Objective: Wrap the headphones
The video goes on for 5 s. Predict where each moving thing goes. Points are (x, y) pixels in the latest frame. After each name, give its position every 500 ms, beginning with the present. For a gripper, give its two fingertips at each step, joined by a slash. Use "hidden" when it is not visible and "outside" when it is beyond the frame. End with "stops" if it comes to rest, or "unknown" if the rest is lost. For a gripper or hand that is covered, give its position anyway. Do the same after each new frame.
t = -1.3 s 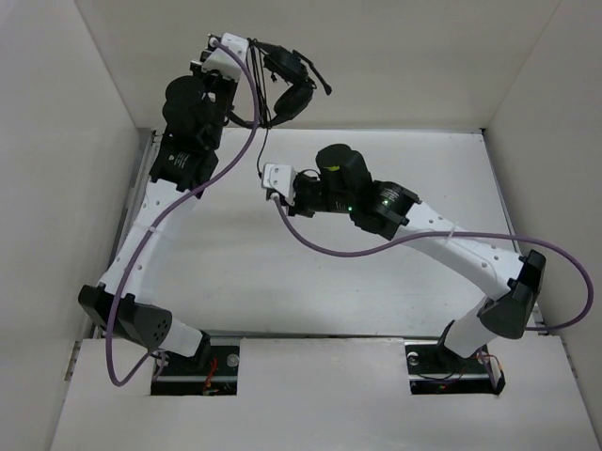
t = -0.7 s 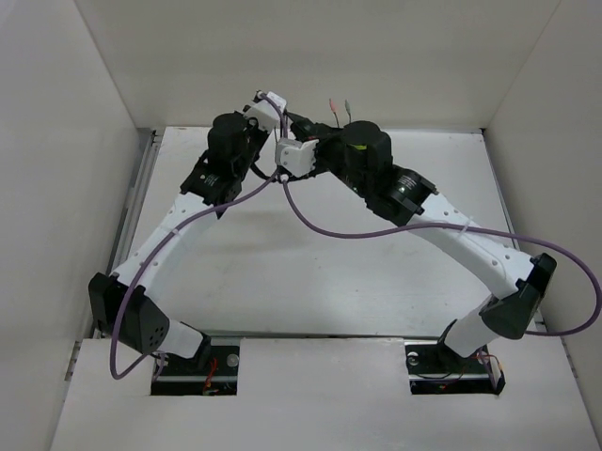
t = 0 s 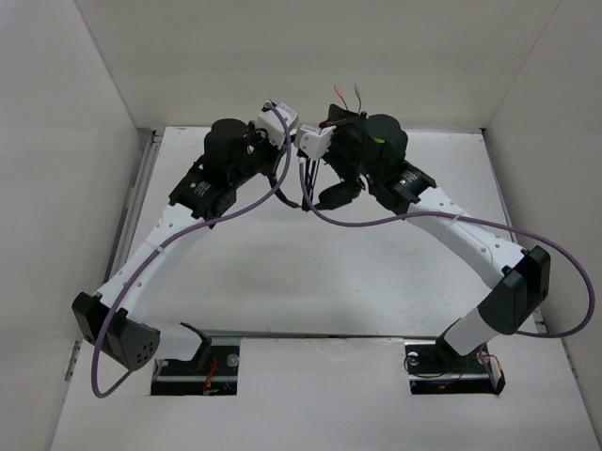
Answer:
black headphones: (315, 175) (322, 188) (321, 210) (322, 216) (322, 212) (322, 207) (324, 214) (332, 208) (333, 203) (327, 202) (325, 202)
robot's left gripper: (284, 145)/(286, 147) (292, 157)/(294, 160) (297, 178)/(299, 180) (301, 183)/(303, 185) (300, 181)/(302, 183) (300, 179)/(302, 181) (296, 198)/(298, 199) (306, 198)/(308, 199) (305, 193)/(307, 194) (293, 185)/(303, 187) (266, 127)/(299, 141)
robot's right gripper: (332, 104)/(332, 104) (333, 114)/(334, 109) (347, 134)/(349, 124) (362, 148)/(367, 135) (367, 161)/(373, 149) (375, 167)/(382, 157) (379, 149)/(391, 140) (379, 153)/(393, 144) (386, 149)/(400, 140) (391, 150)/(406, 141) (395, 172)/(410, 162)

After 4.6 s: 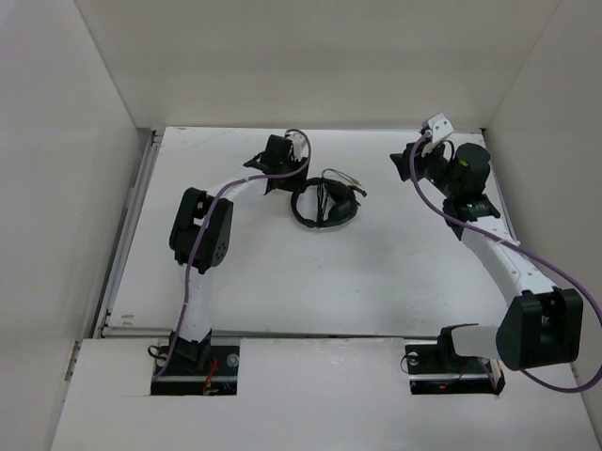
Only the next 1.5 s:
robot's left gripper: (291, 183)/(305, 187) (211, 117)/(251, 130) (140, 214)/(179, 210) (128, 225)/(170, 220)
robot's right gripper: (391, 154)/(406, 144) (401, 177)/(416, 168) (425, 203)/(454, 198) (493, 201)/(536, 205)

